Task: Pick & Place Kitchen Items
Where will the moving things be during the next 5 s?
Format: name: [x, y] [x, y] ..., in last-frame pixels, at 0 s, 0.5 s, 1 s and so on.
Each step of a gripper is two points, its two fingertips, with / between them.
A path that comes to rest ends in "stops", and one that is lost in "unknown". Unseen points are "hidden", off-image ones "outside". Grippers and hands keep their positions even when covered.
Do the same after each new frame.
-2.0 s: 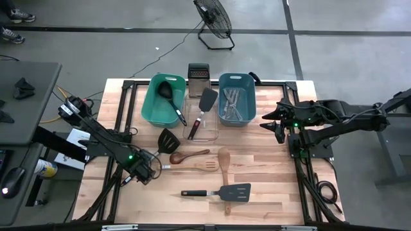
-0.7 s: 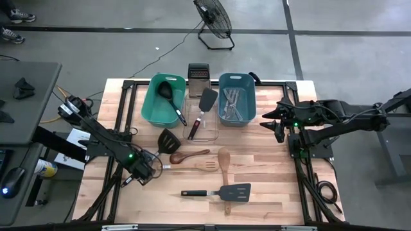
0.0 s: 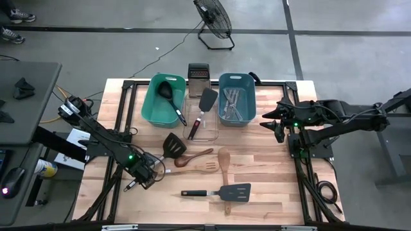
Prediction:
black slotted spatula with steel handle: [157, 160] [161, 164] [166, 163] [172, 158] [178, 138] [171, 112] [175, 100] [171, 94] [167, 95] [166, 102] [164, 104]
robot's left gripper: [141, 175]/[143, 178] [143, 179]/[145, 181] [147, 178]/[149, 181] [154, 176]/[156, 179] [164, 161]/[166, 163] [164, 135]/[166, 137] [173, 123]/[175, 123] [181, 114]/[182, 113] [180, 114]/[180, 113] [176, 121]/[177, 119] [174, 120]/[175, 118]
robot's right gripper: [260, 124]/[262, 117] [260, 124]/[262, 117] [260, 124]/[262, 117] [260, 124]/[262, 117] [260, 123]/[262, 117] [260, 123]/[262, 117] [260, 122]/[262, 115] [260, 122]/[262, 115] [260, 115]/[264, 109] [259, 111]/[263, 106] [258, 109]/[262, 104]

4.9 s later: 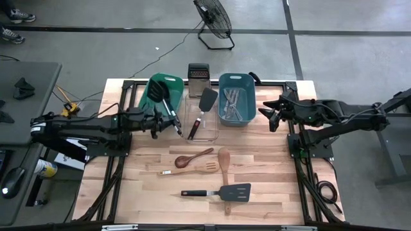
robot's left gripper: [174, 121]/[175, 119] [173, 117]/[174, 113] [175, 115]/[175, 110] [175, 110]/[175, 107] [171, 117]/[169, 117] [174, 129]/[173, 132] [179, 144]/[177, 150] [190, 168]/[188, 176] [200, 186]/[198, 193] [197, 184]/[195, 192] [194, 184]/[191, 194]
robot's right gripper: [259, 109]/[263, 104] [256, 111]/[260, 105] [256, 111]/[260, 105] [255, 112]/[259, 107] [255, 114]/[258, 109] [256, 115]/[260, 111] [256, 123]/[259, 119] [258, 137]/[260, 132] [261, 146]/[262, 139] [261, 150]/[263, 144] [254, 160]/[256, 155]

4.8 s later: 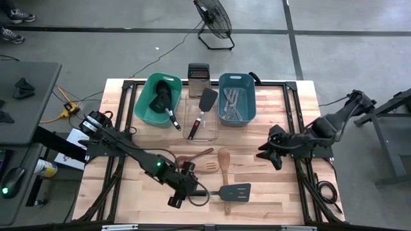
large grey turner with black handle: [221, 192] [221, 192] [221, 192] [221, 192] [221, 192] [221, 195] [222, 199] [222, 198] [219, 195] [229, 190] [243, 184]
robot's left gripper: [195, 185]/[191, 195] [192, 188]/[188, 198] [195, 188]/[191, 198] [192, 190]/[189, 200] [190, 189]/[187, 199] [187, 188]/[186, 194] [185, 189]/[184, 193] [185, 190]/[184, 194] [186, 189]/[185, 194] [193, 189]/[192, 193] [204, 188]/[204, 191]
robot's right gripper: [257, 155]/[259, 150] [253, 167]/[256, 162] [253, 171]/[256, 165] [253, 170]/[255, 164] [253, 170]/[255, 164] [252, 169]/[255, 163] [252, 169]/[255, 164] [252, 170]/[255, 164] [253, 172]/[256, 167] [255, 175]/[256, 168] [259, 160]/[259, 152]

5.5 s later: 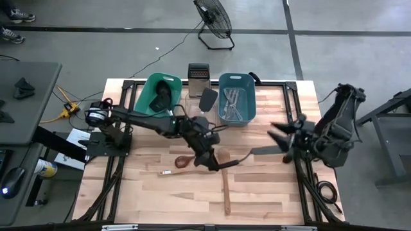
large grey turner with black handle: [254, 156] [254, 113] [249, 80] [248, 76] [249, 79] [251, 82] [252, 83] [250, 82] [240, 84] [230, 87] [216, 97]
robot's left gripper: [218, 168]/[218, 170] [224, 133]/[224, 134] [222, 109]/[220, 110] [219, 111]/[216, 112] [217, 114]/[213, 115] [216, 114]/[213, 115] [216, 115]/[213, 116] [219, 112]/[213, 114] [209, 86]/[203, 88] [195, 77]/[189, 80] [195, 79]/[189, 81]
robot's right gripper: [268, 133]/[271, 125] [281, 110]/[285, 104] [270, 115]/[274, 109] [240, 109]/[245, 99] [220, 108]/[223, 96] [217, 105]/[219, 97] [217, 104]/[217, 100] [218, 101]/[218, 98] [222, 101]/[223, 100] [206, 106]/[207, 105] [196, 118]/[197, 118]

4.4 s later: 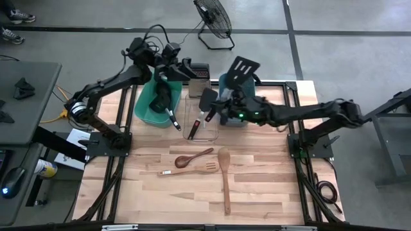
large grey turner with black handle: [232, 85] [219, 95] [212, 101] [214, 100] [217, 100] [216, 99] [210, 106] [206, 110] [203, 113] stops
robot's right gripper: [211, 103]/[212, 102] [197, 117]/[198, 116] [196, 118]/[197, 118] [197, 115]/[198, 114] [203, 118]/[205, 118] [201, 117]/[203, 117] [198, 120]/[200, 120] [197, 123]/[201, 123] [196, 123]/[203, 123] [198, 122]/[205, 122] [199, 126]/[199, 126]

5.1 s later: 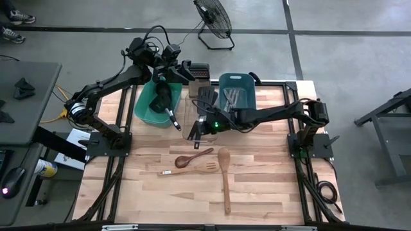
large grey turner with black handle: [203, 114] [203, 114] [203, 114] [203, 114] [203, 114] [203, 114] [202, 113] [198, 110] [195, 108] [194, 105] [195, 102]
robot's right gripper: [198, 128]/[198, 128] [198, 131]/[198, 131] [200, 129]/[200, 129] [200, 124]/[200, 124] [198, 129]/[205, 128] [193, 130]/[203, 129] [194, 129]/[199, 130] [194, 128]/[196, 128] [193, 122]/[195, 122] [192, 125]/[194, 125] [192, 120]/[193, 119]

